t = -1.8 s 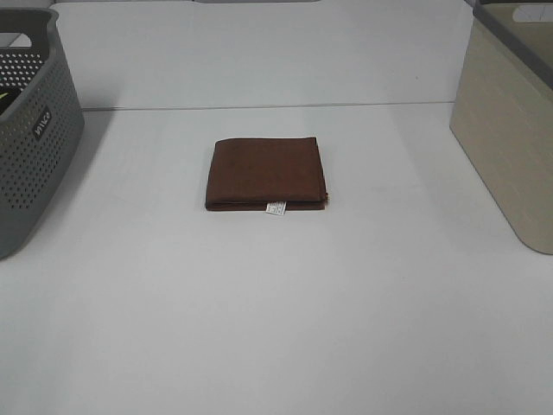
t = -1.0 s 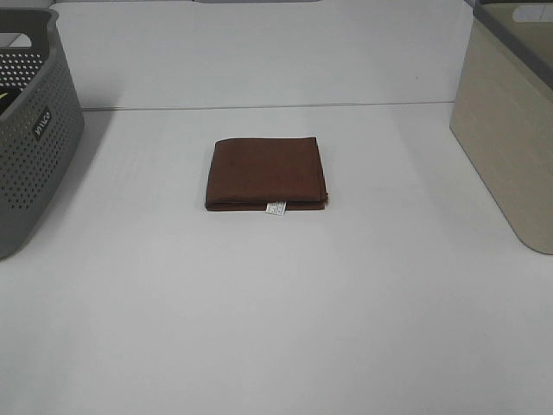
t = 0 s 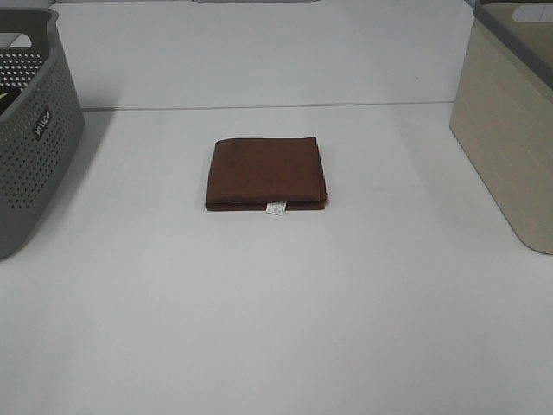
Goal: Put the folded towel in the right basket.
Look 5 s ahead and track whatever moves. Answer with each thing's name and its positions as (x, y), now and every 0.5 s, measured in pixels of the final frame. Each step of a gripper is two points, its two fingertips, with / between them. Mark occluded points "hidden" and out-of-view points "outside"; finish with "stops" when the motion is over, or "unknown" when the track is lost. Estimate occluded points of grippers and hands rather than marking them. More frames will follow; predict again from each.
black robot gripper: outside outside outside outside outside outside outside (366, 72)/(408, 75) (321, 143)/(358, 155) (305, 165)/(337, 182) (283, 182)/(309, 182)

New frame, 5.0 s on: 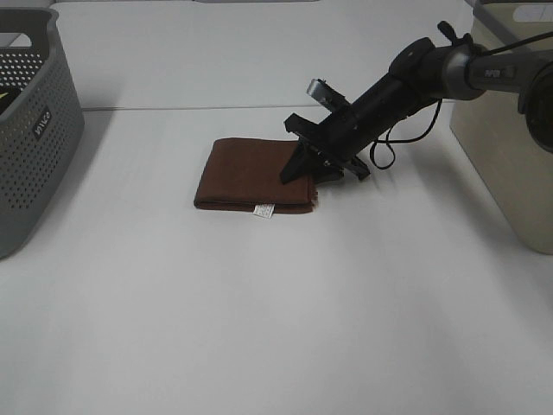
folded brown towel: (257, 176) (270, 163) (371, 73) (439, 12) hidden hidden hidden hidden hidden hidden hidden
black robot gripper: (283, 182)/(309, 182) (292, 168)/(311, 163) outside outside outside outside outside outside outside outside outside

